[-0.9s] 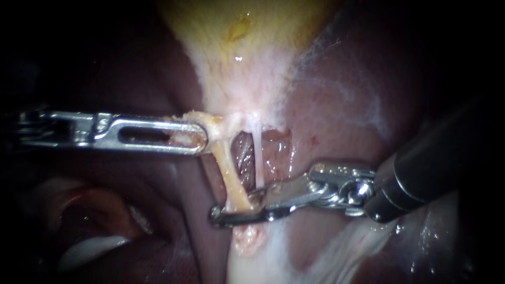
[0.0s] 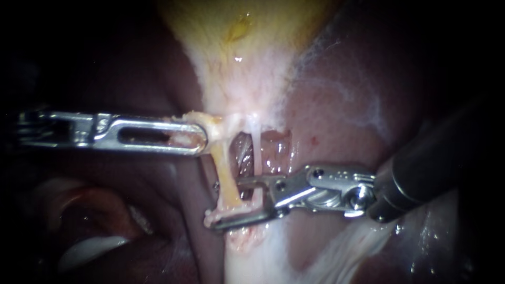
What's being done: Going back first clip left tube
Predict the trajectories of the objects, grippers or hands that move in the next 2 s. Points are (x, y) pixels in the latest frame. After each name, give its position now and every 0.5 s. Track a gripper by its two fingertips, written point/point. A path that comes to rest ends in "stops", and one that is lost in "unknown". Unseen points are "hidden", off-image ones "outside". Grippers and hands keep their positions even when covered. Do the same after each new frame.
left gripper: (208, 140)/(205, 134) (207, 140)/(205, 134) (207, 139)/(204, 133) (217, 136)/(215, 130) (235, 136)/(233, 130)
right gripper: (215, 186)/(210, 227) (272, 156)/(271, 203) (309, 136)/(311, 187) stops

